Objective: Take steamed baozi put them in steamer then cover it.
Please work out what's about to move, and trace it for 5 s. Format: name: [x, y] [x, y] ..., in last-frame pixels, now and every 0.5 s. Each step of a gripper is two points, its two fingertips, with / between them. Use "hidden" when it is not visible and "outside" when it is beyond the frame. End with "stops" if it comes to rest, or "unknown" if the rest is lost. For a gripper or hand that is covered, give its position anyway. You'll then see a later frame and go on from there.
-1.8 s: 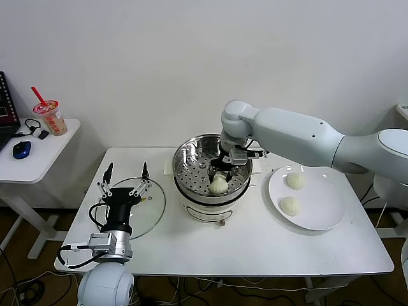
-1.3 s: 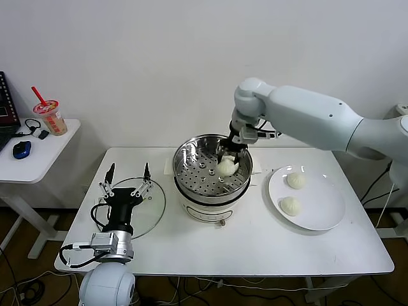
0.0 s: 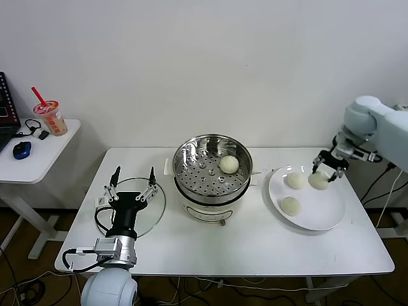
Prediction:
white baozi: [319, 180] [331, 203] [329, 211] [328, 214] stops
right gripper: [313, 172]/[330, 181] [325, 194]/[341, 203] [322, 202]/[339, 211] [321, 205]/[340, 214] [318, 192]/[342, 206] [297, 158]/[317, 175] [258, 131]/[273, 150] [235, 137]/[247, 154] [229, 146]/[239, 163] [227, 155]/[235, 172] [226, 155]/[233, 173]

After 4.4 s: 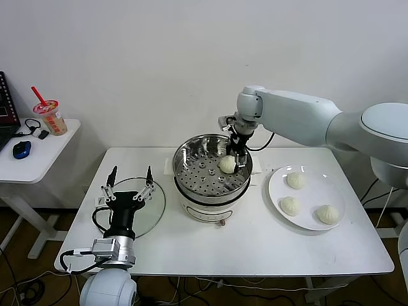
white baozi: [229, 164] [229, 164] [228, 164] [228, 162] [255, 149] [286, 140] [321, 169] [328, 180] [324, 186] [323, 189] [323, 189]
left gripper: [116, 166]/[150, 166] [117, 166]/[150, 166] [118, 167]/[152, 167] [120, 166]/[153, 167] [122, 168]/[155, 169] [123, 170]/[156, 171] [122, 175]/[156, 176] [124, 178]/[156, 179] stops
right gripper: [228, 154]/[236, 172] [226, 156]/[234, 173] [225, 155]/[231, 173] [227, 153]/[231, 168] [254, 140]/[258, 155] [286, 131]/[289, 146] [321, 161]/[323, 175] [329, 172]/[329, 187] [325, 177]/[324, 191] [323, 177]/[324, 196] [327, 166]/[329, 185]

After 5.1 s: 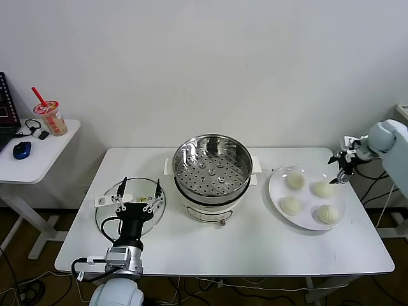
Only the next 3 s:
left gripper: [126, 177]/[159, 178] [127, 178]/[160, 179] [126, 180]/[159, 181] [126, 183]/[160, 184] stops
right gripper: [328, 163]/[330, 183] [318, 131]/[312, 152] [316, 112]/[298, 130] [330, 134]/[302, 144] [340, 177]/[311, 180] [335, 183]/[306, 187] [330, 189]/[301, 194]

